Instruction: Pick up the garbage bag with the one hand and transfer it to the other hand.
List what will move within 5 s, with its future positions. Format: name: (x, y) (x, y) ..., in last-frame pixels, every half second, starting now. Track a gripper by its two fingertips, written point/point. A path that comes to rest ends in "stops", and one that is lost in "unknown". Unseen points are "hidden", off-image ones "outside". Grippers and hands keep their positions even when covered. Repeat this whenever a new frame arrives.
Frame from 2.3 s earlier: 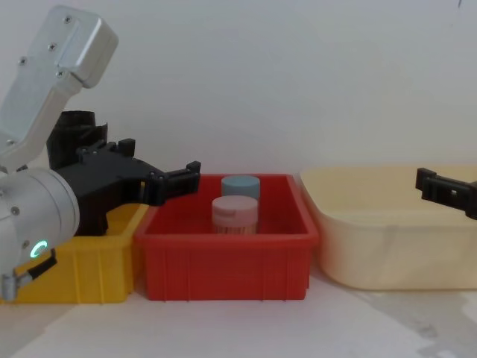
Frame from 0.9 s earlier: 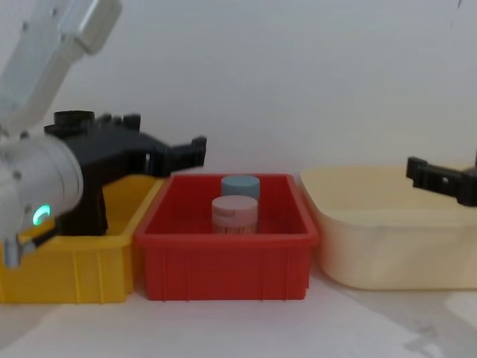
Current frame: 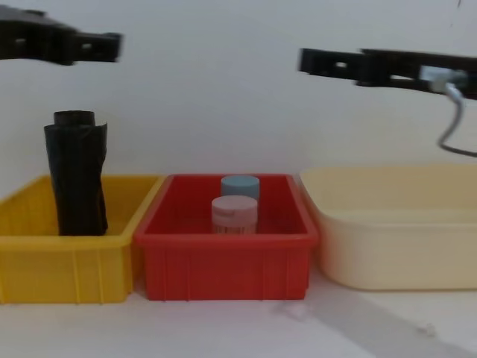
left gripper: (116, 49)/(40, 25) (13, 68)/(21, 61) (26, 89)/(37, 82) (57, 131)/(14, 103) (71, 157)/(26, 133) (99, 172)/(105, 164) (110, 181)/(118, 175) (113, 183)/(121, 177) (113, 183)/(121, 177) (110, 183)/(117, 176) (107, 182)/(114, 175)
right gripper: (305, 61)/(301, 61) (195, 82)/(190, 81) (170, 113)/(165, 112) (171, 133)/(166, 132) (184, 149)/(179, 147) (195, 161)/(189, 159) (195, 186)/(190, 184) (200, 198)/(195, 196) (207, 205)/(202, 203) (207, 209)/(203, 206) (207, 212)/(204, 208)

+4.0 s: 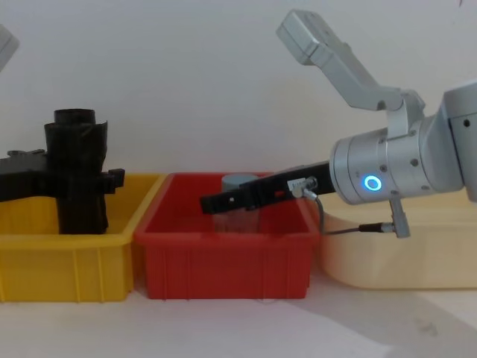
black garbage bag roll: (80, 196) (80, 196) (81, 196) (81, 196) (88, 138) (95, 79) (158, 45) (236, 17) (310, 2) (361, 7) (379, 10)
pink-lidded toothpick jar: (235, 234) (232, 234) (230, 235) (227, 235) (235, 183) (243, 131) (313, 99) (399, 73) (460, 77) (448, 149) (405, 213)
left gripper: (113, 183)/(121, 177) (110, 183)/(117, 176) (107, 182)/(114, 175) (104, 182)/(111, 174) (111, 121)/(118, 115) (118, 59)/(125, 56) (180, 31)/(186, 29) (256, 12)/(260, 11) (329, 0)/(330, 0) (378, 0)/(375, 0) (395, 0)/(392, 0)
right gripper: (207, 205)/(202, 203) (207, 209)/(203, 206) (207, 212)/(204, 208) (206, 216)/(205, 211) (215, 160)/(214, 156) (223, 105)/(223, 101) (294, 74)/(293, 70) (379, 49)/(378, 45) (442, 47)/(440, 44) (459, 71)/(455, 69) (452, 72)/(445, 72)

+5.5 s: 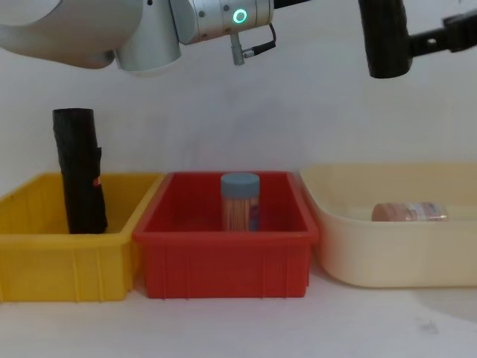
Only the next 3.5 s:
black garbage bag roll: (383, 11) (381, 12) (378, 13) (375, 13) (372, 13) (372, 13) (381, 15) (436, 22)
left gripper: (398, 0)/(395, 0) (399, 0)/(396, 0) (399, 0)/(396, 0) (399, 0)/(396, 0) (399, 0)/(395, 0) (400, 0)/(389, 0) (402, 0)/(377, 0) (402, 0)/(375, 0)
right gripper: (407, 47)/(395, 49) (378, 49)/(368, 49) (349, 51)/(341, 49) (339, 47)/(334, 45) (343, 42)/(338, 40) (343, 42)/(338, 40) (357, 43)/(352, 41) (412, 50)/(408, 48)

